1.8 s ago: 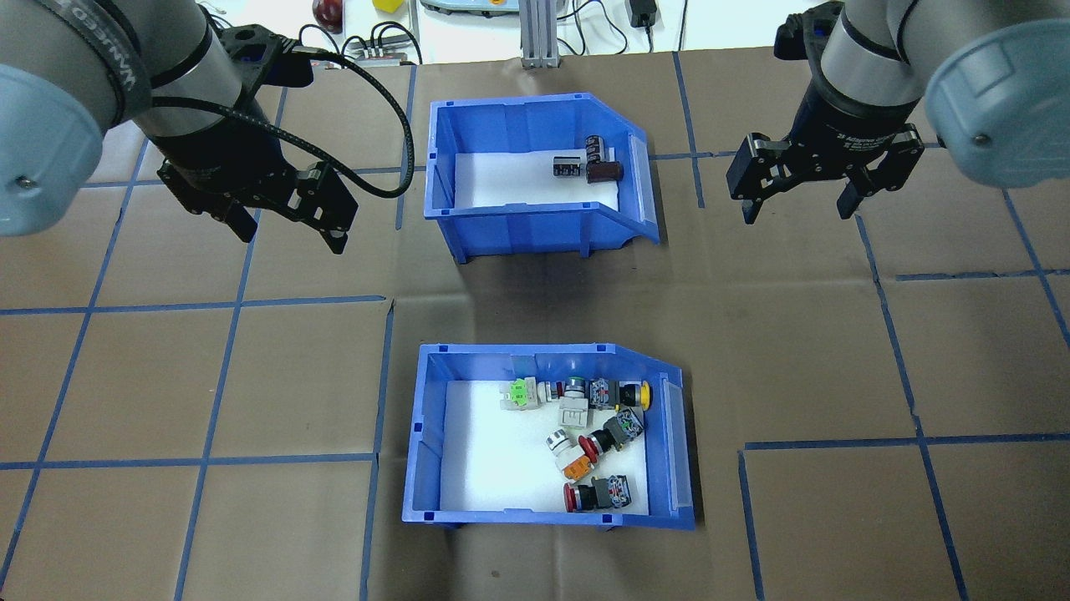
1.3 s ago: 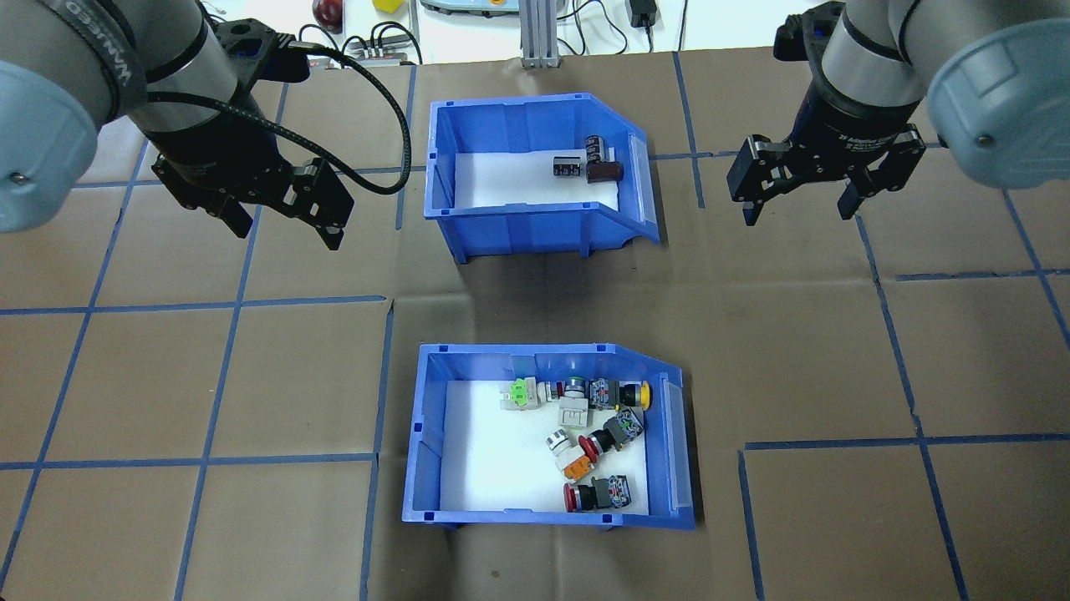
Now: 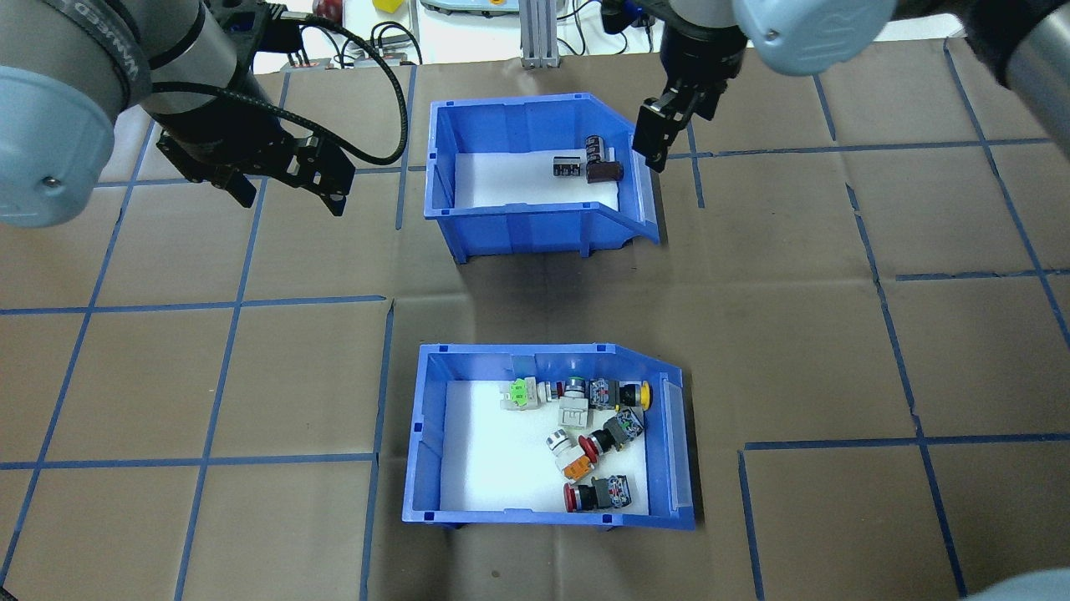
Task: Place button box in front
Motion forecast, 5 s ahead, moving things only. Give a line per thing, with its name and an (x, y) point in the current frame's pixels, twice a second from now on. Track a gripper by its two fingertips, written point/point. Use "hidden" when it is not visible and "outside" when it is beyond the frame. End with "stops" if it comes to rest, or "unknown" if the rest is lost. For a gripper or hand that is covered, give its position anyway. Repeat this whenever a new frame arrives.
blue bin with push buttons: (548, 434) (548, 434) (548, 434) (548, 434) (548, 434) (548, 434) (548, 434) (548, 434) (549, 427) (517, 363) (519, 263)
blue bin with black capacitors: (538, 177) (538, 177) (538, 177) (538, 177) (538, 177) (538, 171) (570, 138) (663, 97) (787, 85) (859, 135) (863, 189)
robot's left gripper: (258, 202)/(340, 209) (287, 270)/(370, 238) (330, 424)/(390, 357) (423, 536)/(445, 448) (458, 582)/(468, 493) (463, 591)/(471, 502) (490, 564)/(493, 482) (529, 534)/(528, 503) (538, 506)/(538, 506) (510, 449)/(510, 449) (482, 338)/(482, 338)
robot's right gripper: (653, 167)/(698, 119) (548, 171)/(565, 115) (508, 197)/(514, 143) (516, 233)/(518, 184) (519, 239)/(520, 218) (519, 222)/(519, 218) (535, 182)/(535, 179) (649, 134)/(649, 131) (778, 125)/(777, 122) (850, 182)/(849, 178) (871, 254)/(870, 251)

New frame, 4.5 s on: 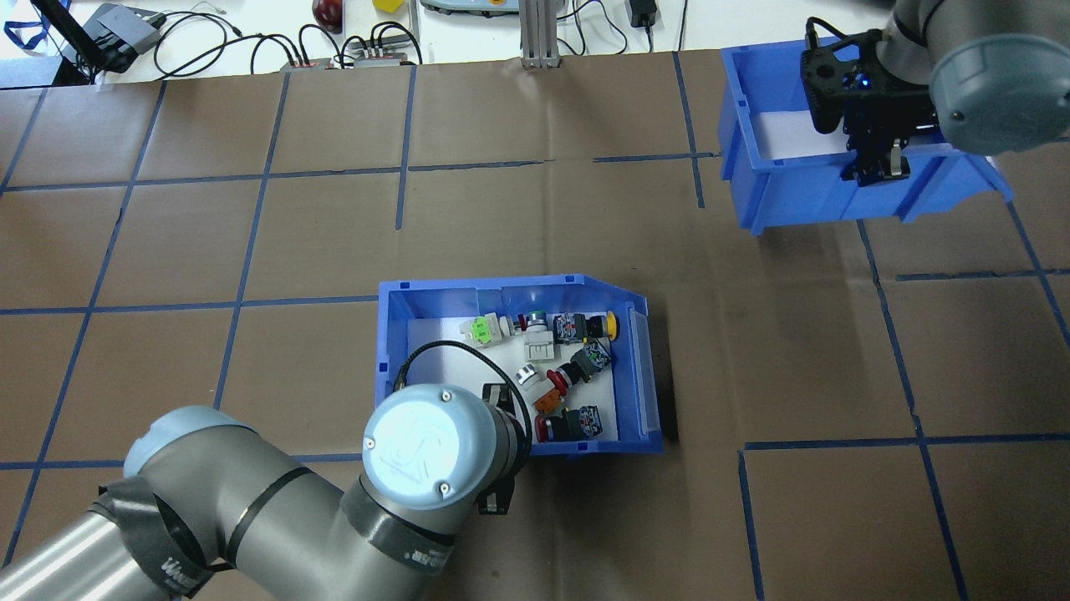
blue bin with push buttons: (517, 366) (519, 265) (524, 184) (535, 168) (541, 178) stops
blue bin with black capacitors: (859, 134) (863, 187) (865, 228) (861, 247) (858, 280) (825, 315) (768, 339) (704, 359) (652, 375) (618, 386) (608, 393)
robot's left gripper: (511, 452)/(511, 452) (482, 341)/(482, 341) (510, 239)/(510, 239) (526, 226)/(526, 225) (534, 239)/(535, 227) (533, 251)/(536, 207) (474, 249)/(495, 197) (316, 284)/(390, 230) (209, 268)/(303, 263) (193, 262)/(288, 266) (191, 261)/(286, 266)
robot's right gripper: (849, 179)/(848, 176) (871, 253)/(870, 249) (869, 288)/(868, 284) (867, 297)/(866, 294) (860, 345)/(859, 341) (823, 388)/(822, 383) (748, 416)/(748, 411) (688, 439)/(687, 433) (630, 456)/(629, 451) (593, 484)/(592, 445) (585, 505)/(586, 426)

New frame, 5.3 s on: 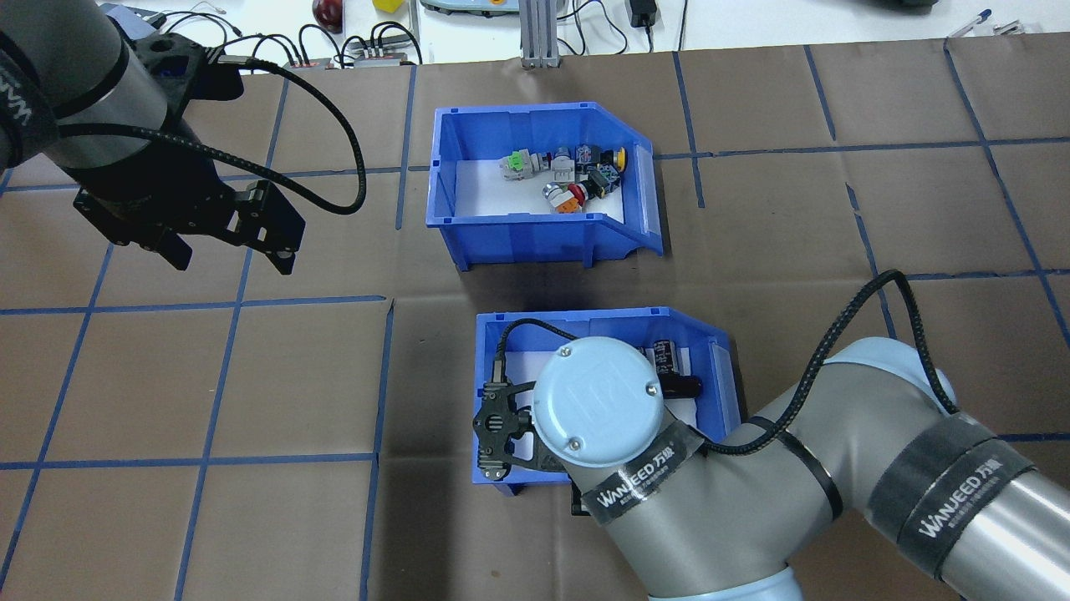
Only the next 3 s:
robot's right gripper: (583, 487)/(585, 406) (594, 404)/(604, 320) (679, 269)/(715, 200) (732, 177)/(802, 133) (753, 185)/(843, 171) (755, 203)/(847, 198) (759, 198)/(852, 195)

